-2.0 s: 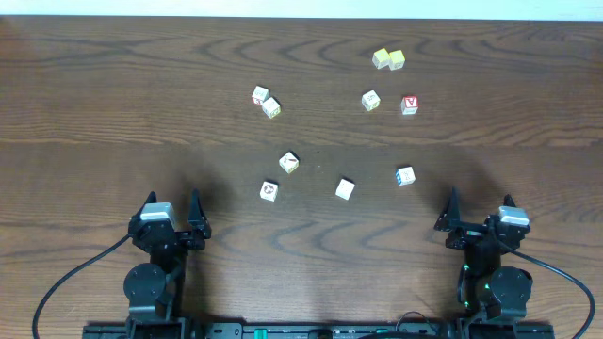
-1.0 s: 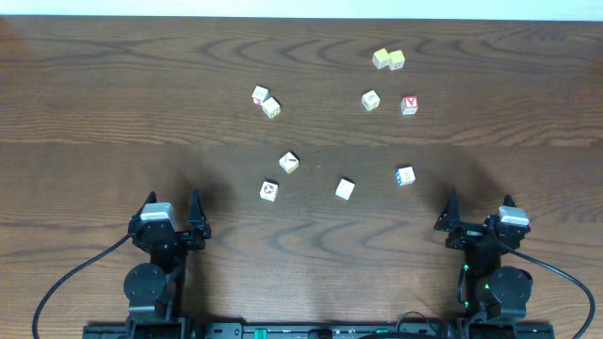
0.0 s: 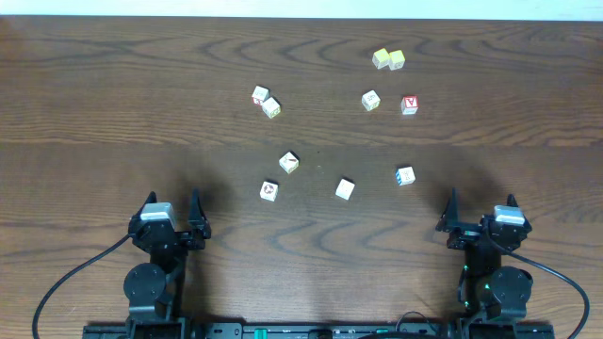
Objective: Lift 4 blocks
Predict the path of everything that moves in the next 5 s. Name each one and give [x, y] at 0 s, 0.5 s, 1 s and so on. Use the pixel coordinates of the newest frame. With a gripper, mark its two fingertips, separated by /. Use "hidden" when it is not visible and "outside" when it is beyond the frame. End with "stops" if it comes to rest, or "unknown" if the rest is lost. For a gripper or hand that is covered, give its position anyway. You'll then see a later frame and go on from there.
white block with blue side: [405, 176] [405, 176] [405, 176] [405, 176] [405, 176] [405, 176] [400, 178] [387, 183] [374, 187] stops
robot's left gripper: [156, 195]/[194, 191] [156, 195]/[194, 191] [156, 195]/[194, 191] [156, 195]/[194, 191] [156, 195]/[194, 191] [156, 195]/[194, 191] [156, 195]/[194, 191] [156, 195]/[194, 191] [164, 193]/[201, 192] [181, 198]/[215, 197] [202, 171]/[235, 166]
robot's right gripper: [454, 189]/[507, 195] [444, 188]/[505, 174] [418, 157]/[463, 148] [403, 169]/[435, 169] [389, 161]/[431, 160] [399, 172]/[431, 171] [396, 177]/[406, 177] [379, 188]/[389, 189] [355, 188]/[365, 187] [366, 187]/[380, 187] [366, 191]/[391, 190]

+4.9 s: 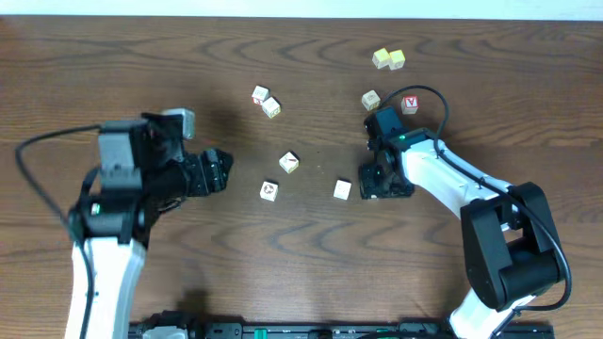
robot's left gripper: [195, 161]/[229, 158] [245, 182]/[280, 184] [278, 180]/[323, 184] [321, 183]/[355, 192] [325, 188]/[351, 194] [335, 186]/[351, 186] [347, 191]/[361, 191] [347, 185]/[363, 184] [349, 183]/[362, 183] [345, 182]/[365, 182] [342, 177]/[369, 175]
robot's right gripper: [365, 191]/[389, 191] [377, 157]/[417, 165] [403, 159]/[441, 172] stops

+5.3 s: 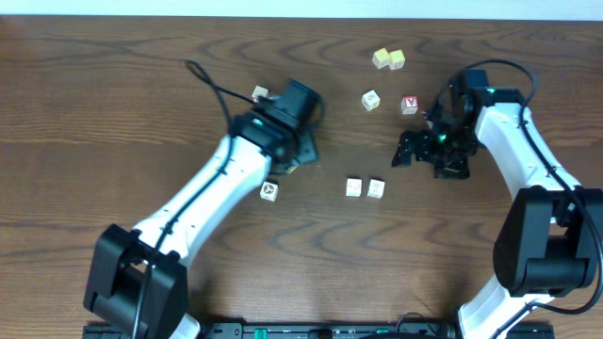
white block with hammer picture: [289, 162] [289, 162] hidden hidden hidden hidden [308, 174] hidden hidden hidden [318, 185]
robot's left gripper: [281, 157]/[307, 149] [277, 161]/[304, 156] [269, 141]/[296, 157] [277, 150]/[301, 172] [282, 160]/[295, 172] [284, 165]/[296, 168] [305, 178]/[317, 178] [317, 190]/[330, 190] [307, 193]/[331, 192] [273, 164]/[303, 159] [244, 181]/[280, 188]
robot's right gripper: [394, 164]/[433, 174] [373, 164]/[413, 170] [376, 166]/[416, 171] stops

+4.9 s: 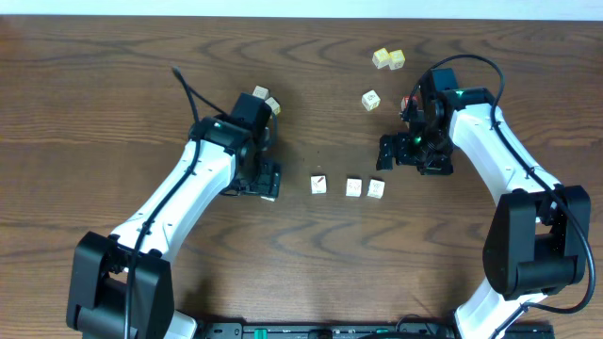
white block with blue side: [376, 189] [376, 189] [376, 189] [376, 189] [376, 189] [376, 189] [376, 189] [376, 189] [376, 189] [366, 188] [357, 187]
white block with soccer ball picture: [269, 191] hidden hidden [302, 186] hidden hidden hidden hidden [301, 185] stops
robot's left gripper: [233, 185]/[270, 187] [252, 192]/[283, 201] [264, 194]/[276, 196] [294, 191]/[305, 192] [295, 188]/[307, 189] [295, 186]/[307, 186] [292, 190]/[311, 190] [294, 189]/[313, 189] [235, 171]/[250, 166] [232, 172]/[245, 167] [231, 172]/[245, 167]
robot's right gripper: [379, 167]/[420, 172] [379, 167]/[420, 172] [379, 168]/[420, 172] [379, 167]/[420, 172] [379, 167]/[420, 172] [379, 167]/[420, 172] [379, 167]/[420, 172] [379, 169]/[420, 173] [402, 190]/[402, 190] [376, 189]/[376, 189] [366, 186]/[366, 186]

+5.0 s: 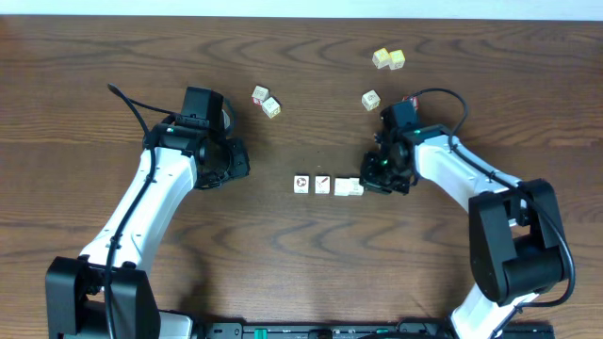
white block with blue side: [356, 186] [349, 187] [343, 186] [342, 185] hidden hidden hidden hidden hidden [342, 185] [342, 185]
plain white block: [342, 186] [335, 186] [328, 186] [328, 186] hidden hidden hidden hidden hidden [328, 185] [328, 185]
robot's left gripper: [231, 172]/[245, 167] [231, 172]/[245, 167] [235, 180]/[247, 176] [269, 186]/[277, 184] [258, 185]/[262, 184] [230, 188]/[263, 181] [229, 189]/[263, 182] [229, 189]/[263, 182] [229, 189]/[263, 182] [228, 193]/[261, 186] [236, 185]/[251, 182]
robot's right gripper: [364, 186]/[364, 186] [360, 188]/[360, 188] [351, 184]/[351, 184] [351, 183]/[351, 183] [365, 199]/[365, 199] [333, 205]/[333, 205] [330, 204]/[330, 204] [328, 198]/[328, 198] [329, 201]/[329, 201] [355, 170]/[355, 170] [378, 174]/[378, 174]

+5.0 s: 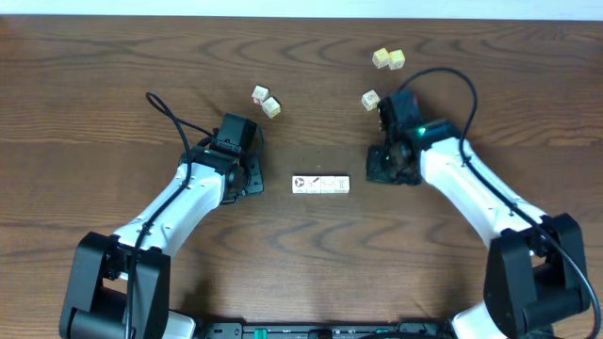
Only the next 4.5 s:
robot's left gripper: [236, 185]/[251, 182] [247, 181]/[248, 181] [253, 173]/[254, 173] [271, 183]/[272, 182] [269, 183]/[270, 182] [268, 180]/[269, 180] [268, 180]/[269, 180] [268, 180]/[269, 179] [268, 181]/[269, 180] [284, 187]/[285, 187]
robot's right gripper: [378, 174]/[378, 174] [372, 182]/[372, 182] [376, 177]/[376, 177] [365, 180]/[365, 180] [361, 183]/[361, 183] [357, 185]/[357, 185] [353, 185]/[353, 185] stops

